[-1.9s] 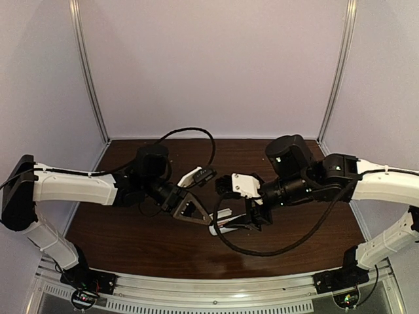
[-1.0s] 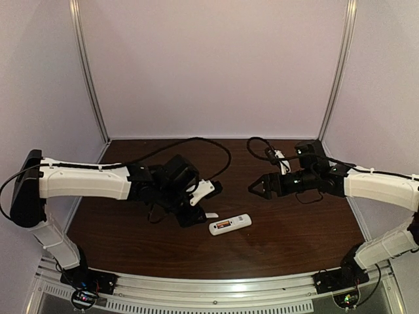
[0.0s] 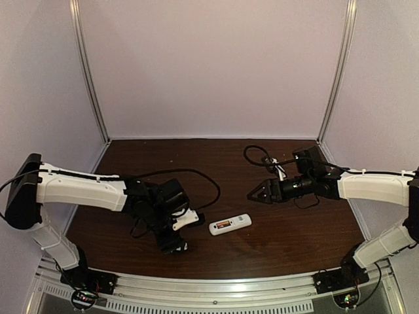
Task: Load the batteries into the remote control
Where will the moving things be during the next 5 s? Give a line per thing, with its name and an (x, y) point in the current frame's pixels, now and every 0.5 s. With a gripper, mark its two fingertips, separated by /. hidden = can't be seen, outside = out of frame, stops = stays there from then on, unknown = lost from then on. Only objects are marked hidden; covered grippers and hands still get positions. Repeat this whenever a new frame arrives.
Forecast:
white battery cover: (177, 247) hidden (179, 245) (192, 210) (200, 164) (203, 154) (205, 154) (207, 155) (210, 158) (220, 164) (222, 191)
robot's left gripper: (176, 237)/(182, 252) (177, 243)/(182, 255) (179, 243)/(181, 249) (191, 205)/(195, 211) (198, 160)/(204, 162) (200, 153)/(205, 151) (202, 154)/(207, 152) (204, 155)/(209, 153) (206, 158)/(211, 156) (188, 161)/(204, 154) (192, 171)/(199, 175)
robot's right gripper: (248, 197)/(258, 197) (248, 196)/(258, 196) (248, 196)/(258, 196) (245, 190)/(250, 192) (228, 179)/(233, 176) (214, 173)/(222, 168) (206, 169)/(213, 165) (209, 169)/(213, 166) (212, 164)/(212, 164) (225, 169)/(225, 169) (232, 193)/(232, 193)

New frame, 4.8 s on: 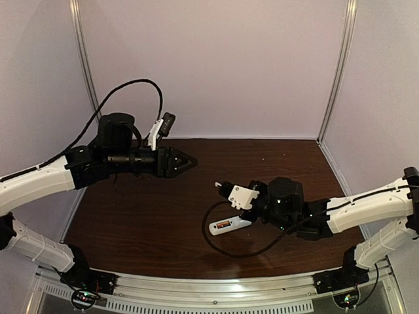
white battery cover: (222, 188) (221, 198) (222, 209) (223, 215) (223, 216) (221, 213) (219, 208) (216, 203) (210, 204) (215, 218) (220, 222)
robot's left gripper: (187, 161)/(197, 163) (200, 177)/(208, 185) (214, 192)/(219, 204) (217, 203)/(221, 217) (220, 210)/(223, 223) (222, 216)/(224, 223) (222, 216)/(223, 223) (214, 203)/(217, 208) (207, 204)/(210, 210) (213, 217)/(215, 223) (218, 219)/(220, 225)
robot's right gripper: (231, 189)/(231, 189) (231, 198)/(231, 197) (229, 208)/(229, 208) (229, 214)/(229, 214) (229, 215)/(229, 214) (229, 215)/(229, 215) (229, 219)/(230, 211) (234, 212)/(248, 188) (270, 144)/(299, 137) (275, 151)/(291, 158) (270, 163)/(281, 172)

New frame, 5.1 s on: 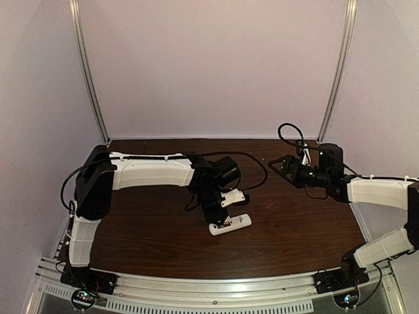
robot's left gripper: (219, 219)/(221, 225) (219, 220)/(221, 226) (220, 222)/(222, 228) (221, 223)/(223, 229) (221, 222)/(224, 230) (222, 217)/(227, 229) (208, 207)/(214, 213) (203, 210)/(213, 218) (220, 208)/(228, 219) (224, 214)/(230, 224) (225, 217)/(230, 226)
robot's right gripper: (269, 164)/(280, 173) (268, 166)/(278, 175) (267, 166)/(278, 175) (267, 166)/(278, 175) (267, 166)/(278, 175) (267, 167)/(278, 176) (266, 173)/(275, 180) (255, 195)/(266, 198) (252, 201)/(264, 206) (250, 202)/(261, 207) (250, 203)/(261, 209)

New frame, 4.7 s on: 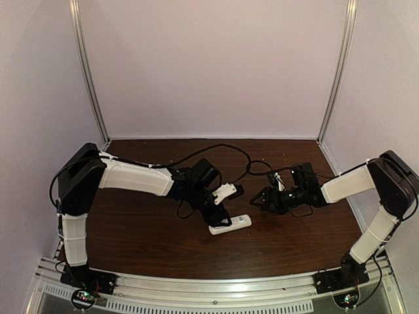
robot's left gripper: (225, 215)/(231, 225) (225, 219)/(229, 227) (226, 219)/(230, 226) (226, 209)/(233, 219) (210, 212)/(214, 216) (214, 218)/(215, 221) (217, 222)/(218, 224) (219, 223)/(220, 224) (211, 208)/(221, 215) (202, 223)/(214, 223) (203, 225)/(215, 223)
robot's right gripper: (250, 202)/(261, 208) (250, 204)/(260, 209) (250, 204)/(260, 209) (252, 196)/(262, 201) (253, 184)/(261, 188) (253, 185)/(260, 189) (253, 185)/(260, 189) (253, 186)/(260, 190) (245, 192)/(249, 195) (226, 211)/(230, 213) (223, 220)/(226, 222)

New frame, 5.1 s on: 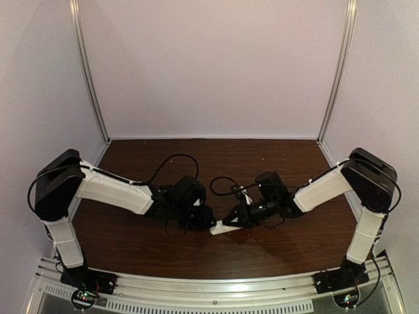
white remote control: (230, 224) (230, 224) (230, 224) (230, 224) (230, 224) (230, 224) (230, 224) (234, 199) (237, 172) stops
white battery cover: (223, 224) (224, 224) (224, 224) (224, 224) (224, 224) (224, 224) (224, 224) (227, 202) (230, 179) (232, 180) (232, 183)
robot's left gripper: (204, 224)/(216, 223) (206, 225)/(217, 223) (208, 225)/(214, 224) (203, 226)/(210, 225) (186, 206)/(209, 209) (227, 200)/(240, 215) (235, 218)/(241, 231) (233, 216)/(238, 224) (241, 163)/(246, 171) (246, 167)/(248, 174) (246, 165)/(246, 172)
robot's right gripper: (223, 223)/(226, 224) (223, 223)/(226, 224) (223, 223)/(226, 224) (224, 223)/(226, 224) (221, 198)/(228, 201) (274, 153)/(287, 158) (286, 160)/(298, 166) (278, 172)/(288, 177) (271, 158)/(273, 158) (257, 151)/(254, 146) (242, 158)/(240, 154)

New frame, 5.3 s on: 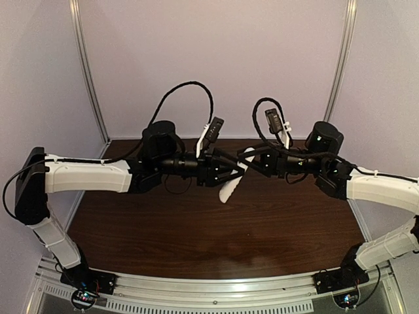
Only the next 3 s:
white remote control: (236, 175) (243, 189) (246, 202) (246, 211) (247, 215) stops
robot's left gripper: (242, 165)/(243, 172) (192, 145)/(205, 153) (181, 156)/(199, 162) (167, 159)/(189, 163) (163, 161)/(185, 164) (168, 154)/(189, 155) (161, 148)/(181, 147)
robot's right gripper: (239, 156)/(239, 153) (236, 167)/(244, 165) (233, 196)/(241, 191) (230, 207)/(238, 201) (228, 212)/(239, 203) (227, 192)/(245, 180) (264, 163)/(283, 160)

